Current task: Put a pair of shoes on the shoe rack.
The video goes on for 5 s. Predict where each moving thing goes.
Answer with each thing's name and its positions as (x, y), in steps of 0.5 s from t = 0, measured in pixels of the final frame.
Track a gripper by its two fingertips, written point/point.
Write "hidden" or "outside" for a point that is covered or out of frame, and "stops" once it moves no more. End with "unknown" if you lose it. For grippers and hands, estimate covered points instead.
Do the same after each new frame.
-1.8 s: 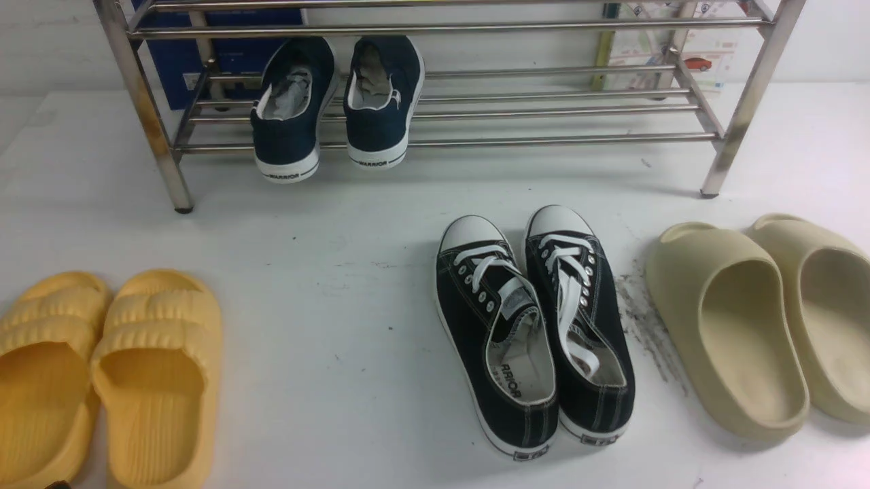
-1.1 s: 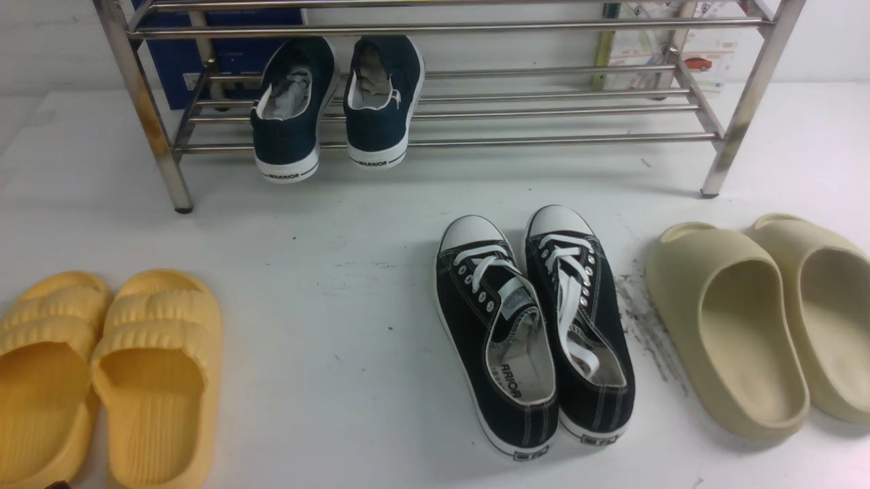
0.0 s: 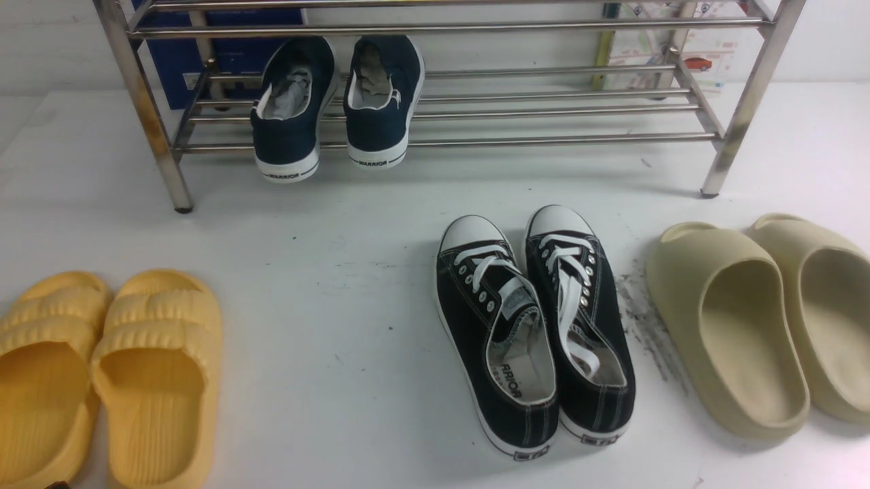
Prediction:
black lace-up canvas sneaker: (496, 337) (496, 337) (497, 337) (499, 342) (487, 205) (517, 141) (504, 129) (504, 117) (504, 106) (508, 105) (513, 105)
robot's right gripper: outside (602, 369)/(610, 365) (470, 415)/(517, 386) (479, 408)/(482, 407) (462, 267)/(465, 266) (487, 175)/(489, 175) (472, 162)/(475, 161) (471, 148)/(474, 147) (475, 133)/(478, 133) (474, 132)/(482, 130) (473, 128)/(485, 123)

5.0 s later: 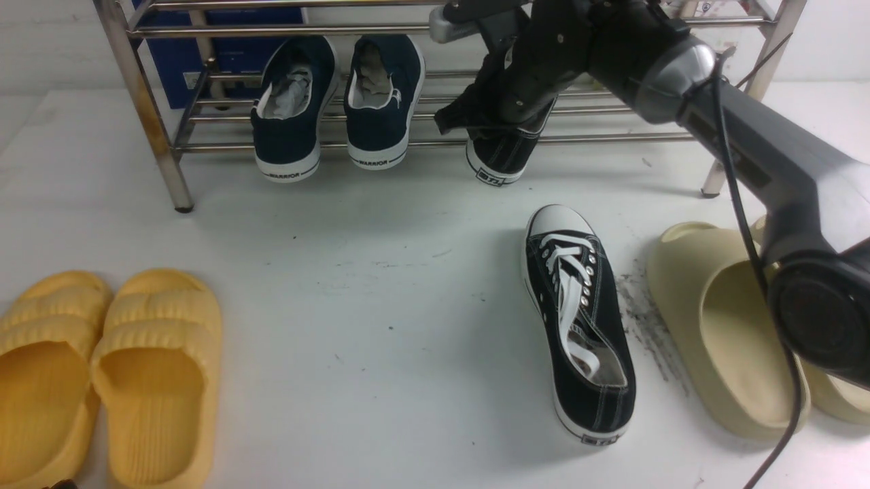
black lace-up canvas sneaker: (513, 105) (498, 105) (497, 115) (496, 126) (496, 113) (496, 113) (496, 105) stops
robot's right gripper: (473, 128)/(485, 123) (476, 131)/(477, 130) (473, 133)/(480, 129) (477, 88)/(506, 73) (499, 108)/(515, 101) (481, 210)/(482, 209) (504, 192)/(505, 191) (503, 164)/(506, 164) (528, 191)/(533, 189) (605, 304)/(618, 299) (533, 350)/(583, 336)

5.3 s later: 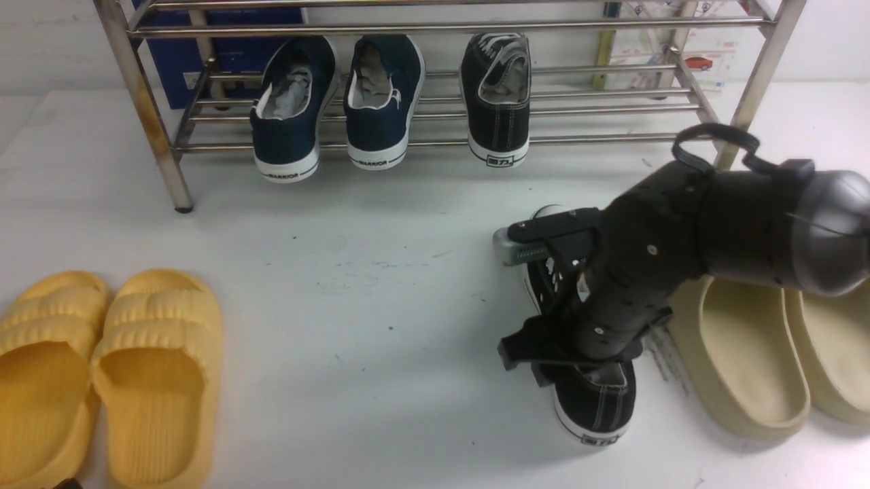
black lace-up canvas sneaker: (579, 325) (585, 297) (600, 219) (601, 146) (593, 113) (597, 102) (594, 100) (587, 102) (587, 102) (586, 100) (579, 94)
robot's right gripper: (536, 373)/(576, 361) (561, 385)/(570, 382) (582, 250)/(591, 248) (581, 175)/(590, 173) (565, 141)/(573, 140) (568, 127)/(575, 126) (563, 115)/(579, 111) (586, 100)/(614, 94) (652, 118)/(653, 118) (631, 185)/(632, 185) (610, 151)/(612, 151)

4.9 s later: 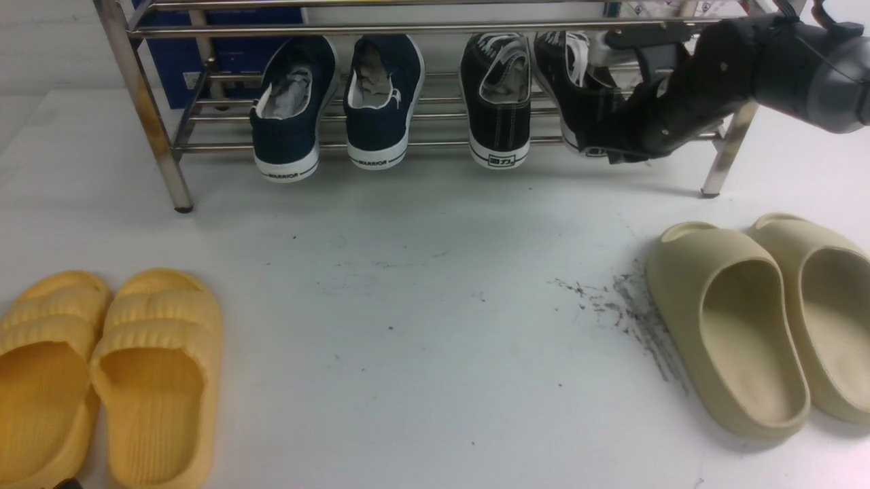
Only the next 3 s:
robot's right gripper: (612, 154)/(613, 154) (625, 192)/(627, 192) (757, 194)/(760, 194) (858, 264)/(864, 263) outside outside outside

